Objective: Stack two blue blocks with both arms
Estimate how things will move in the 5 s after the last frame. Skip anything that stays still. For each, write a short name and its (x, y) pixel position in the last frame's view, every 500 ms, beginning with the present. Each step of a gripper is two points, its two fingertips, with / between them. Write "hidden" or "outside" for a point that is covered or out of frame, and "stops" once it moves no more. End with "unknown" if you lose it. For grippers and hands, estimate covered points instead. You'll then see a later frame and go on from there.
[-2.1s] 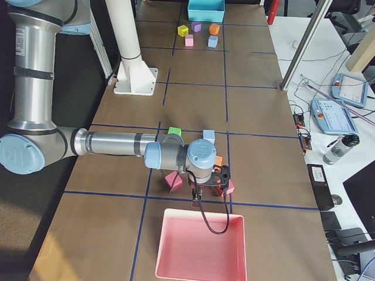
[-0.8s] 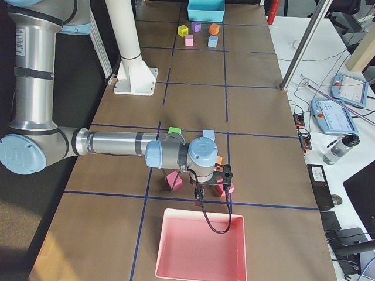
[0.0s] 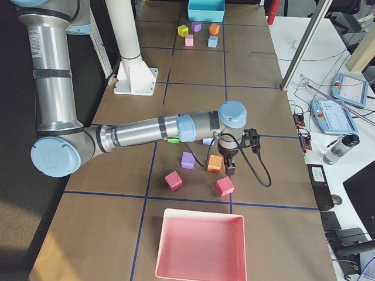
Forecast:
light blue block: (209, 137) (209, 137) (209, 137) (209, 137) (209, 137) (209, 137) (212, 121) (214, 101) (211, 91) (209, 81) (208, 79)
robot's right gripper: (222, 158)/(225, 177) (226, 132)/(228, 149) (219, 126)/(220, 141) (212, 128)/(213, 142) (209, 129)/(211, 142) (208, 133)/(210, 145) (212, 124)/(213, 132) (211, 90)/(211, 96) (209, 74)/(208, 79) (209, 77)/(208, 82) (209, 77)/(207, 83)

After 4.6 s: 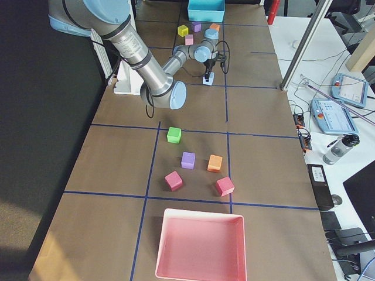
robot's left gripper: outside outside outside outside (210, 13)/(208, 18) (212, 25)/(210, 31) (214, 34)/(212, 40) (214, 36)/(212, 43) (213, 39)/(211, 45) (213, 40)/(211, 44) (215, 36)/(214, 40)
robot's right gripper: (209, 77)/(207, 82) (209, 76)/(207, 83) (218, 64)/(215, 73) (228, 60)/(227, 70) (238, 79)/(240, 91) (240, 104)/(245, 118) (237, 115)/(241, 129) (236, 117)/(241, 132) (237, 117)/(241, 132) (236, 120)/(240, 135) (228, 135)/(232, 152)

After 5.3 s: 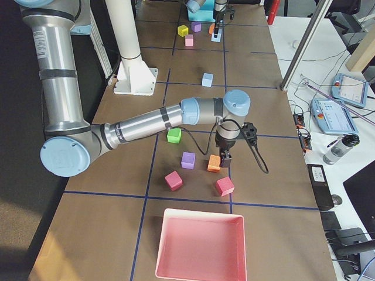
light blue block: (216, 36) (213, 45) (210, 53) (208, 61) (208, 68) (209, 71) stops
robot's left gripper: (217, 34)/(216, 39) (215, 41)/(215, 45) (209, 54)/(209, 59) (207, 63)/(206, 68) (209, 67)/(208, 72) (209, 68)/(208, 73) (210, 70)/(209, 75) (210, 70)/(209, 75) (209, 68)/(207, 76) (209, 64)/(207, 73) (212, 48)/(211, 56)
robot's right gripper: (218, 149)/(221, 168) (210, 171)/(213, 191) (210, 175)/(214, 195) (211, 174)/(214, 194) (211, 174)/(214, 194) (211, 174)/(215, 194) (211, 173)/(215, 193) (212, 173)/(216, 193) (213, 173)/(216, 193) (213, 173)/(217, 192) (211, 175)/(214, 195)

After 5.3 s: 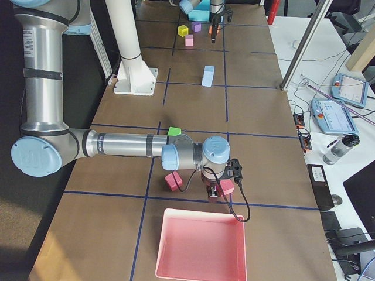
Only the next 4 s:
robot's left gripper: (216, 36)/(214, 43) (225, 14)/(222, 20) outside/(222, 4) outside/(212, 1) outside stops

